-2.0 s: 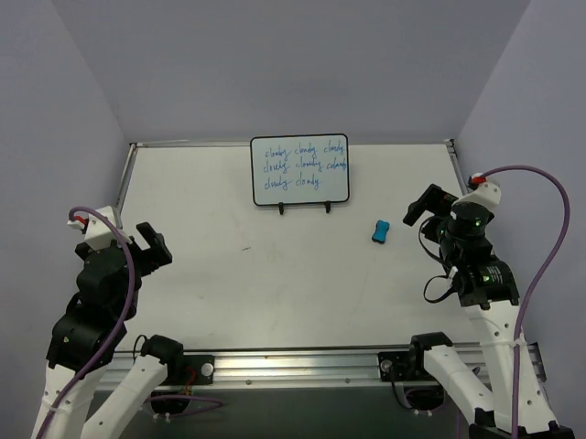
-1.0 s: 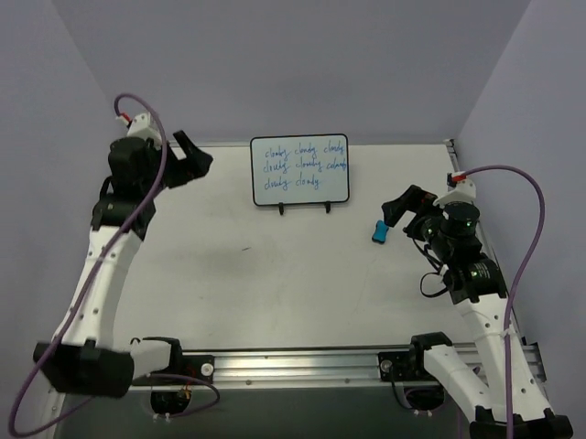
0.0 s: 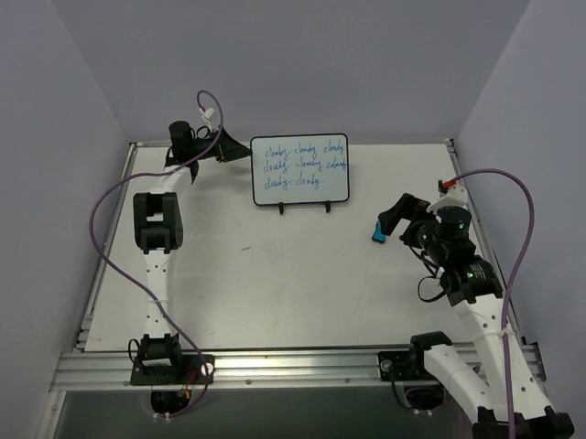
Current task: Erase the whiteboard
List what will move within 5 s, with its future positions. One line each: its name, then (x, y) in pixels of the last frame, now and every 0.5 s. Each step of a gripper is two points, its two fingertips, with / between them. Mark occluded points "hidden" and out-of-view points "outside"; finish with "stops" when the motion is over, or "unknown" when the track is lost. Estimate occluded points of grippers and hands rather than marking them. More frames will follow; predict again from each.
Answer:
black-framed whiteboard: (300, 169) (300, 169) (300, 169) (300, 169) (300, 169) (300, 169) (299, 168) (299, 164) (299, 150) (299, 124) (287, 170)
robot's left gripper: (248, 153)/(253, 150) (258, 153)/(262, 152) (260, 152)/(262, 151) (262, 147)/(264, 146) (263, 147)/(264, 147) (263, 147)/(263, 147) (263, 144)/(263, 144) (261, 142)/(261, 142) (259, 134)/(258, 134) (248, 107)/(248, 107) (234, 143)/(234, 142)
robot's right gripper: (381, 216)/(410, 225) (384, 218)/(414, 228) (385, 220)/(416, 230) (385, 220)/(415, 230) (385, 220)/(415, 230) (385, 220)/(415, 230) (385, 221)/(416, 231) (385, 221)/(415, 231) (383, 222)/(414, 232) (385, 220)/(415, 231) (391, 216)/(422, 228)

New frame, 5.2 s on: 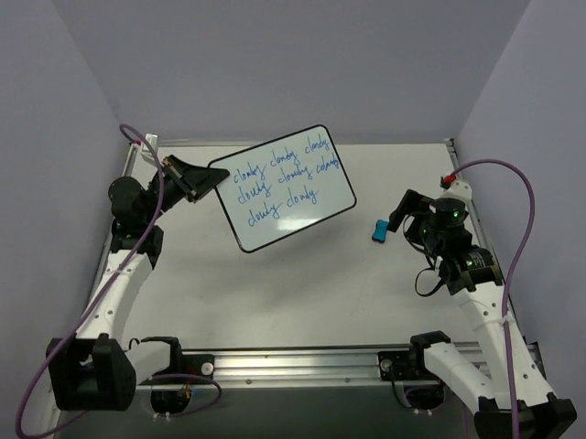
black-framed whiteboard: (283, 188) (270, 251) (269, 276) stops
robot's left gripper: (226, 171)/(226, 170) (220, 228)/(220, 228) (230, 245)/(231, 245) (229, 247)/(230, 247) (233, 246)/(234, 246) stops
robot's right gripper: (393, 216)/(424, 228) (385, 221)/(414, 232) (377, 233)/(400, 240) (373, 231)/(392, 236) (377, 225)/(391, 229) (389, 225)/(400, 229) (393, 224)/(404, 228) (384, 229)/(395, 232) (384, 226)/(394, 229) (384, 216)/(395, 220) (388, 221)/(399, 227)

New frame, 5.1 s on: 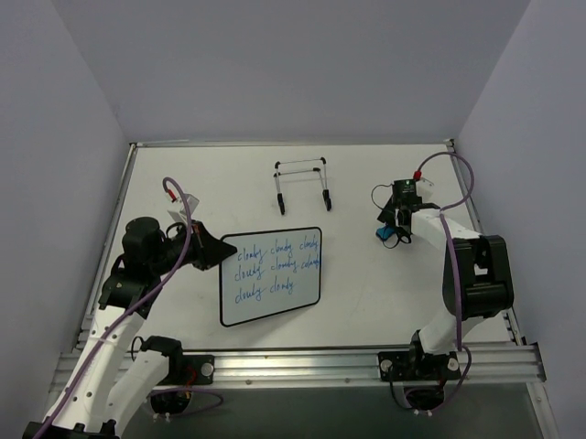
blue eraser: (387, 231) (387, 231) (387, 231) (387, 231) (387, 231) (386, 231) (379, 213) (325, 226) (266, 256) (258, 260) (247, 261)
robot's right gripper: (388, 220)/(398, 226) (386, 220)/(396, 227) (384, 221)/(394, 228) (384, 222)/(394, 229) (384, 224)/(394, 231) (385, 226)/(392, 231) (384, 222)/(390, 226) (322, 228)/(327, 227) (263, 257)/(269, 255) (256, 259)/(262, 257) (242, 261)/(249, 260)

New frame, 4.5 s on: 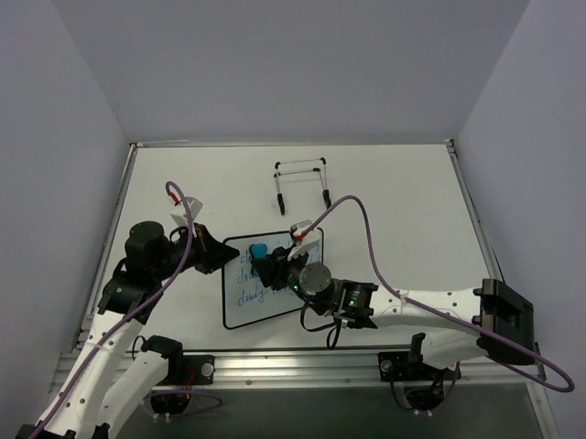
black-framed whiteboard: (272, 278) (271, 276) (268, 271) (267, 268) (266, 266) (265, 265) (264, 262) (263, 253) (266, 245) (275, 249) (278, 250)
blue eraser: (257, 260) (246, 261) (247, 253) (244, 242) (268, 241) (242, 244) (270, 243) (273, 234) (293, 230) (283, 218) (298, 213)
robot's right gripper: (254, 260)/(261, 257) (242, 262)/(248, 260) (250, 245)/(256, 244) (240, 239)/(246, 238) (266, 240)/(271, 241) (233, 244)/(239, 244) (270, 243)/(274, 244) (251, 230)/(256, 230) (292, 228)/(297, 229) (277, 217)/(281, 217) (288, 210)/(293, 211)

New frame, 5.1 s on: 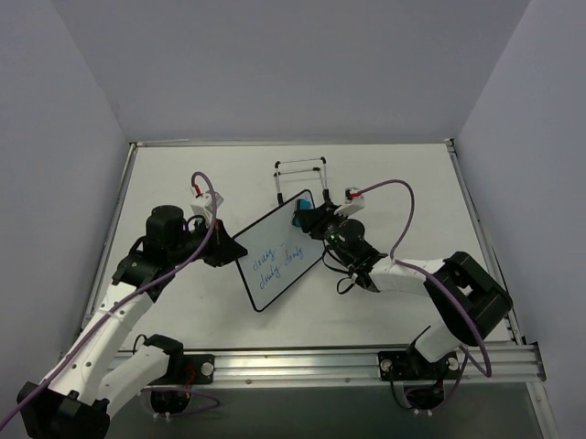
blue eraser: (302, 213) (310, 213) (301, 200) (313, 214) (307, 191) (312, 208) (314, 208) (310, 192) (322, 219) (325, 245) (273, 254)
robot's left gripper: (246, 252)/(247, 252) (248, 254)/(249, 254) (248, 254)/(249, 255) (248, 255)/(249, 255) (248, 255)/(249, 255) (248, 256)/(249, 256) stops
robot's right gripper: (298, 211)/(302, 212) (306, 211)/(311, 212) (293, 194)/(297, 195) (311, 216)/(315, 217) (301, 185)/(305, 187) (308, 204)/(311, 206) (317, 232)/(321, 234) (305, 182)/(310, 184) (321, 222)/(325, 224) (321, 245)/(325, 247) (268, 253)/(273, 253)

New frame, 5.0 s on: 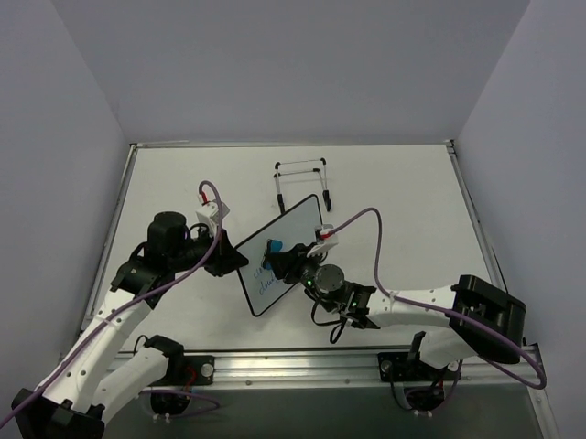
black-framed whiteboard: (279, 254) (280, 251) (277, 245) (278, 247) (278, 246) stops
blue eraser: (272, 254) (305, 252) (287, 257) (294, 242) (310, 249) (294, 245) (268, 251) (254, 259) (260, 266) (275, 260) (284, 241)
robot's right gripper: (268, 253)/(273, 253) (302, 250)/(307, 251) (284, 256)/(289, 256) (286, 242)/(291, 243) (311, 249)/(315, 251) (285, 241)/(290, 242) (269, 248)/(274, 248) (248, 257)/(253, 257) (258, 263)/(262, 265) (274, 275)/(279, 277) (277, 239)/(282, 240)

